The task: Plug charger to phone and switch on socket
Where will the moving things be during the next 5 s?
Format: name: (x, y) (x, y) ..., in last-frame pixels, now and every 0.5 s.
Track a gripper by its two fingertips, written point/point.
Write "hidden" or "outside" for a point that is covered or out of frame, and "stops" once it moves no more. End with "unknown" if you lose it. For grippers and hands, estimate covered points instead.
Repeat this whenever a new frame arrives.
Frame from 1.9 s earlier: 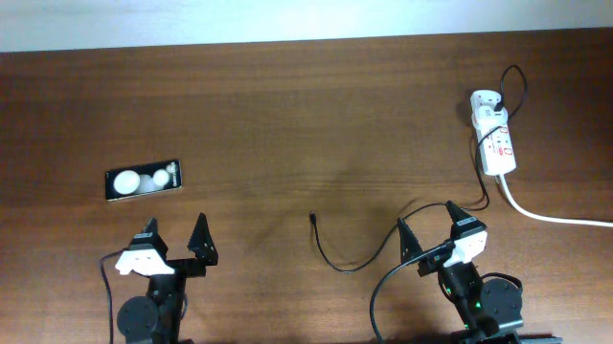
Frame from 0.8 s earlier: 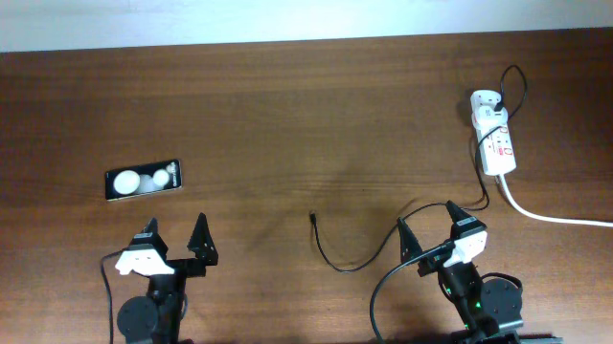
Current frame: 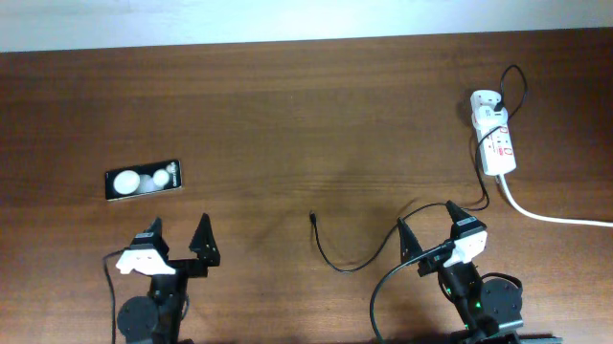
robot's left gripper: (160, 220)/(204, 216) (142, 221)/(188, 208) (141, 207)/(184, 184) (141, 207)/(184, 184) (137, 225)/(169, 184) (132, 191)/(150, 147) (149, 199)/(157, 161) (151, 195)/(155, 157) (148, 199)/(152, 163) (145, 200)/(148, 164) (144, 197)/(147, 169)

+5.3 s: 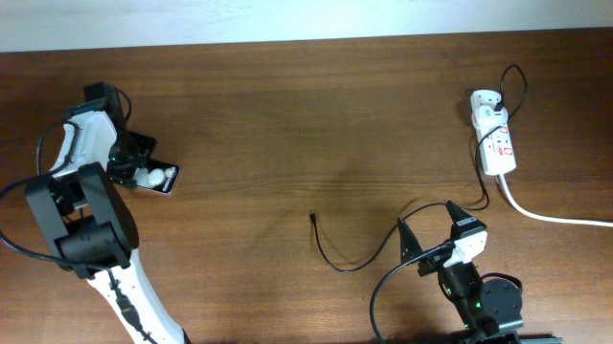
black Galaxy phone: (142, 174) (223, 149) (304, 166) (301, 169) stops
robot's left gripper: (137, 188)/(150, 161) (211, 152)/(239, 144) (290, 167)/(319, 171) (281, 176)/(322, 176) (278, 174)/(320, 171) (280, 169)/(321, 166) (277, 175)/(318, 174) (282, 176)/(322, 175) (282, 178)/(320, 177) stops

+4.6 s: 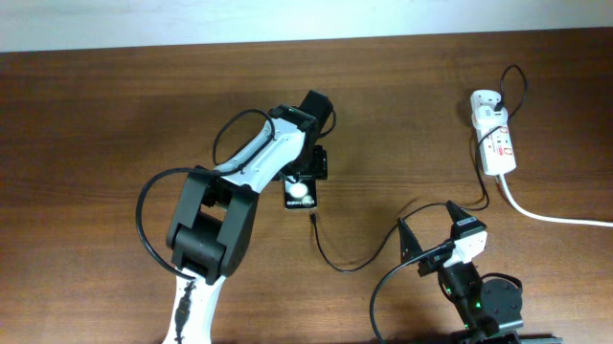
black Galaxy phone: (300, 173) (300, 173) (302, 166) (310, 175) (307, 169) (305, 159) (306, 159) (309, 162) (310, 158) stops
robot's left gripper: (284, 179)/(316, 178) (285, 179)/(315, 178) (288, 169)/(319, 168) (304, 186)/(336, 179) (304, 182)/(329, 160) (300, 170)/(320, 142) (300, 171)/(320, 143) (302, 173)/(326, 152) (302, 170)/(325, 147) stops
robot's right gripper: (400, 219)/(446, 203) (400, 219)/(446, 203) (400, 219)/(446, 203) (400, 219)/(446, 203) (400, 219)/(446, 203) (400, 219)/(446, 203) (400, 219)/(446, 203) (399, 218)/(440, 205) (380, 233)/(395, 231) (316, 185)/(347, 187) (309, 163)/(326, 165)

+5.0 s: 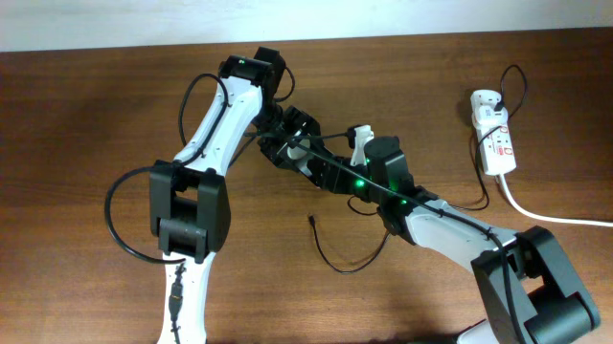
black Galaxy phone: (308, 156) (328, 148) (347, 139) (353, 131) (342, 117) (333, 108) (324, 99) (307, 104) (298, 115) (306, 130) (315, 142)
robot's left gripper: (301, 168)/(322, 144) (287, 169)/(318, 138) (280, 149)/(324, 140) (303, 160)/(340, 160) (308, 147)/(341, 136) (319, 113)/(337, 94) (329, 97)/(338, 82) (330, 98)/(330, 98) (297, 115)/(297, 115) (321, 138)/(321, 138) (323, 142)/(323, 142)
robot's right gripper: (309, 163)/(326, 165) (316, 169)/(317, 170) (380, 136)/(380, 136) (371, 135)/(371, 136) (360, 123)/(360, 124) (357, 113)/(357, 113) (340, 111)/(340, 112) (341, 103)/(346, 125) (396, 163)/(422, 174) (408, 197)/(445, 207) (402, 205)/(437, 219)

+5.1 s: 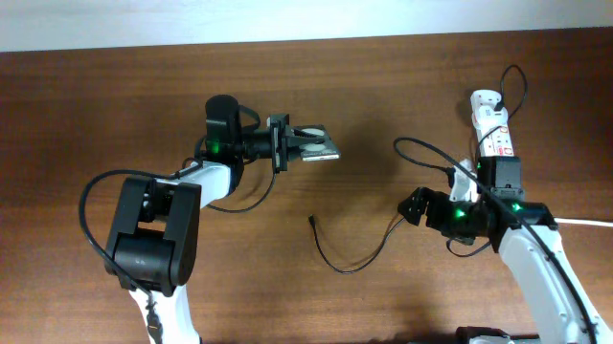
black Galaxy phone: (315, 142) (315, 142) (315, 141) (312, 140) (294, 136) (280, 132) (280, 132) (277, 133) (301, 135) (308, 134) (314, 132)
robot's left gripper: (323, 142)/(323, 142) (323, 142)/(323, 142) (323, 141)/(323, 141) (323, 141)/(323, 141) (295, 129)/(295, 129) (289, 131)/(289, 130) (289, 131)/(289, 131) (287, 131)/(287, 131) (310, 134)/(310, 134) (325, 131)/(325, 131) (326, 130)/(326, 130)
robot's right gripper: (400, 208)/(435, 223) (400, 206)/(435, 216) (402, 196)/(439, 198) (343, 231)/(376, 213) (315, 252)/(347, 230) (296, 245)/(324, 228) (305, 242)/(324, 233) (316, 238)/(316, 238) (338, 204)/(338, 204) (349, 206)/(350, 206) (338, 201)/(338, 201)

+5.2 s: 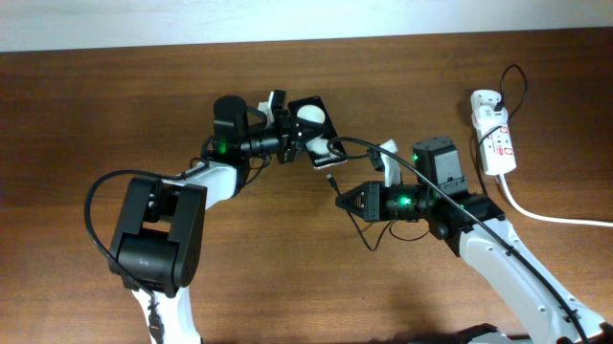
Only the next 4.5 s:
robot's left gripper: (326, 130)/(326, 130) (326, 130)/(326, 130) (326, 130)/(326, 130) (326, 130)/(326, 130) (327, 130)/(327, 130) (327, 130)/(327, 130) (327, 130)/(327, 130) (328, 128)/(329, 128) (329, 126)/(329, 125) (344, 139)/(344, 139)
robot's right gripper: (338, 201)/(338, 201) (341, 198)/(341, 198) (341, 194)/(341, 194) (339, 192)/(340, 192) (339, 191)/(339, 191) (340, 190)/(340, 190) (341, 189)/(341, 189) (341, 184)/(341, 184) (341, 182)/(341, 182) (347, 205)/(361, 208)

